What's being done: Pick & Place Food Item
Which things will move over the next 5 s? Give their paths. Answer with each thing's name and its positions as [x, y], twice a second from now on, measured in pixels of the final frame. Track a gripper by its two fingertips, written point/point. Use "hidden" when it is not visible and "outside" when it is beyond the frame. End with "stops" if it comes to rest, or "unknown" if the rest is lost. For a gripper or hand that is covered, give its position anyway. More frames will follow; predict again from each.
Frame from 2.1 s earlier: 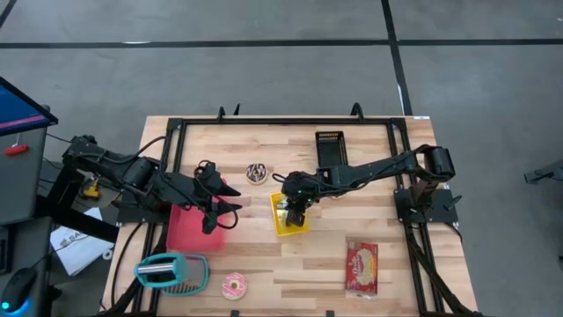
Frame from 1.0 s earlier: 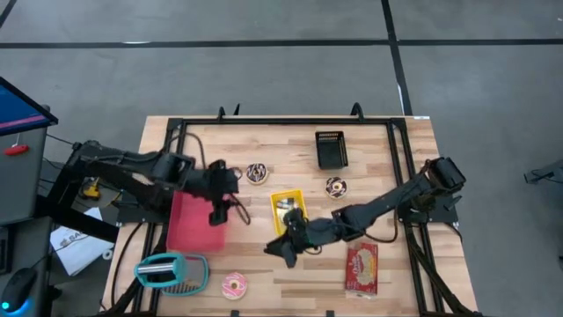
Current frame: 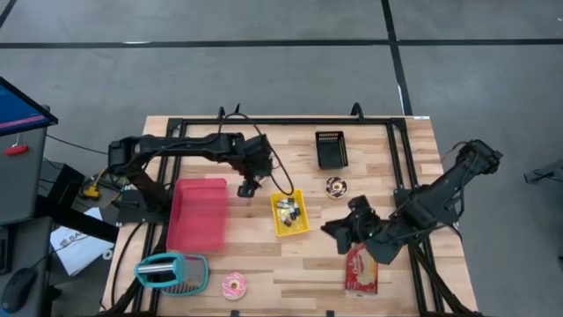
red snack packet: [362, 269] [362, 269] [362, 269] [362, 269] [353, 277] [327, 250] [323, 246] stops
robot's left gripper: [263, 175]/[260, 187] [264, 164]/[263, 178] [255, 166]/[254, 180] [253, 180]/[250, 194] [253, 181]/[251, 194] [254, 182]/[252, 196] stops
robot's right gripper: [321, 227]/[325, 223] [357, 236]/[363, 233] [360, 254]/[367, 253] [377, 266]/[383, 264] [364, 283]/[370, 281] [335, 256]/[341, 256] [336, 238]/[342, 238] [342, 235]/[348, 236] [341, 227]/[346, 227] [340, 222]/[345, 222] [341, 223]/[342, 223]

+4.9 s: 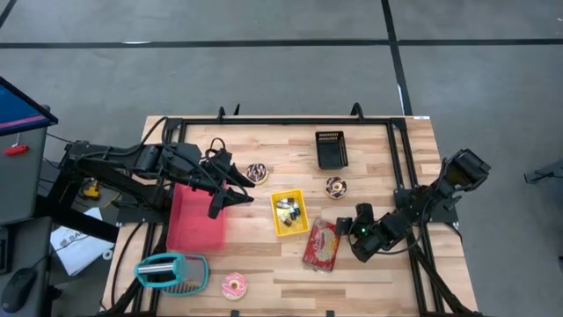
red snack packet: [322, 245] [316, 254] [313, 250] [311, 237] [310, 225] [312, 222] [296, 234] [292, 228] [304, 227] [300, 228] [293, 231]
robot's left gripper: [255, 186]/[254, 199] [255, 186]/[254, 200] [255, 196]/[251, 209] [270, 210]/[261, 228] [279, 207]/[270, 226] [284, 205]/[274, 225] [291, 208]/[281, 228] stops
robot's right gripper: [340, 222]/[343, 222] [337, 235]/[337, 235] [329, 249]/[329, 249] [310, 235]/[310, 235] [305, 222]/[305, 222] [304, 218]/[304, 218] [307, 221]/[307, 221] [304, 223]/[304, 223] stops

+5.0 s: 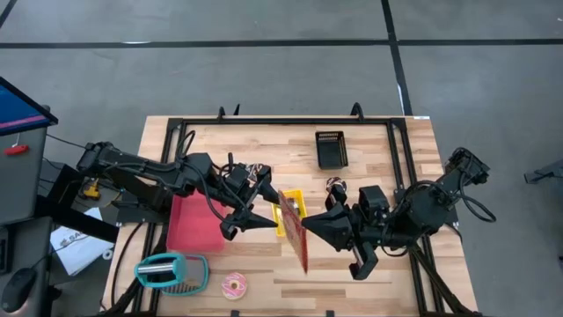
red snack packet: [293, 231] [296, 225] [289, 228] [278, 221] [273, 219] [274, 223] [267, 196] [209, 178] [207, 202] [206, 214] [207, 213]
robot's left gripper: [289, 207]/[278, 226] [288, 209]/[276, 228] [288, 209]/[275, 228] [287, 211]/[275, 228] [284, 214]/[277, 225] [279, 222]/[278, 223] [272, 197]/[272, 198] [210, 179]/[211, 179] [187, 202]/[188, 203] [206, 213]/[207, 213] [205, 203]/[215, 203]
robot's right gripper: [302, 221]/[302, 221] [298, 218]/[298, 218] [295, 216]/[295, 216] [285, 209]/[285, 209] [275, 211]/[275, 211] [281, 216]/[281, 216] [296, 216]/[293, 203] [314, 197]/[317, 189] [310, 198]/[314, 193] [312, 202]/[316, 197] [312, 205]/[317, 201]

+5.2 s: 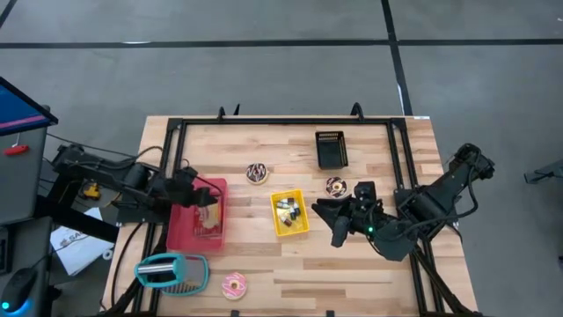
robot's left gripper: [208, 201]/[217, 201] [226, 215]/[224, 223] [237, 251]/[229, 266] [244, 247]/[235, 264] [244, 266]/[239, 285] [238, 262]/[236, 281] [236, 270]/[233, 289] [234, 267]/[234, 285] [234, 269]/[234, 284] [236, 274]/[237, 283] [240, 278]/[240, 282]
robot's right gripper: [313, 205]/[317, 201] [313, 203]/[317, 199] [314, 207]/[318, 203] [318, 216]/[322, 211] [331, 232]/[334, 226] [332, 238]/[335, 231] [332, 238]/[335, 232] [332, 238]/[335, 232] [332, 238]/[335, 232] [334, 242]/[337, 235] [333, 246]/[336, 238]

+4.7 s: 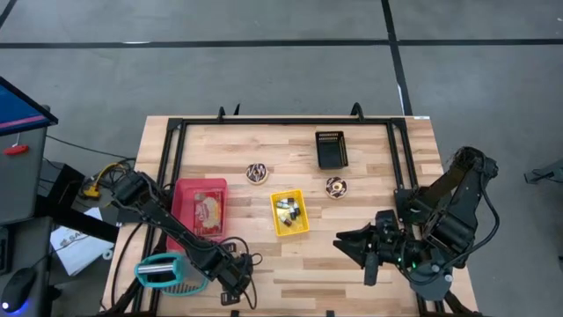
pink frosted donut: hidden hidden [275, 235] [283, 220] [282, 219] [284, 215] [285, 212] [284, 212] [286, 210] [304, 192] [322, 174]
robot's left gripper: [237, 276]/[237, 283] [248, 269]/[249, 273] [276, 223]/[278, 227] [282, 211]/[284, 215] [282, 209]/[283, 214] [283, 206]/[284, 210] [283, 203]/[285, 207] [283, 205]/[285, 209] [266, 201]/[268, 210] [250, 206]/[251, 216] [241, 199]/[243, 212]
robot's right gripper: [334, 242]/[337, 235] [335, 253]/[337, 246] [318, 252]/[320, 248] [294, 233]/[298, 231] [295, 227]/[302, 226] [287, 218]/[294, 216] [284, 213]/[292, 211] [287, 213]/[290, 212] [289, 213]/[292, 211] [311, 181]/[315, 181] [314, 173]/[316, 171]

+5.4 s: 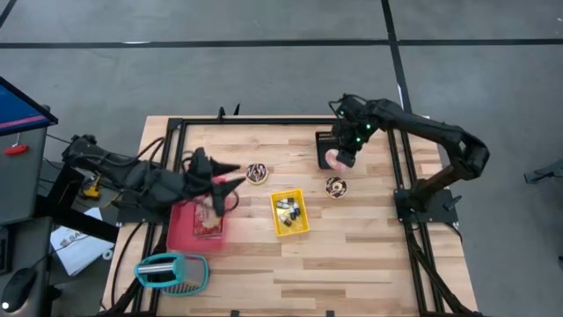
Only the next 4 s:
pink frosted donut: [337, 159] [334, 152] [332, 145] [330, 142] [330, 141] [330, 139] [331, 136] [331, 144] [332, 150]
robot's left gripper: [241, 167]/[246, 178] [254, 153]/[260, 162] [258, 157]/[264, 166] [259, 159]/[264, 168] [260, 160]/[265, 169] [260, 162]/[265, 171] [260, 163]/[265, 171] [260, 163]/[265, 171] [260, 167]/[265, 176]
robot's right gripper: [337, 160]/[339, 158] [337, 152]/[337, 149] [332, 147]/[332, 144] [331, 144]/[331, 141] [331, 142]/[331, 137] [330, 142]/[331, 135] [333, 134]/[334, 127] [330, 122]/[332, 115] [329, 144]/[331, 138]

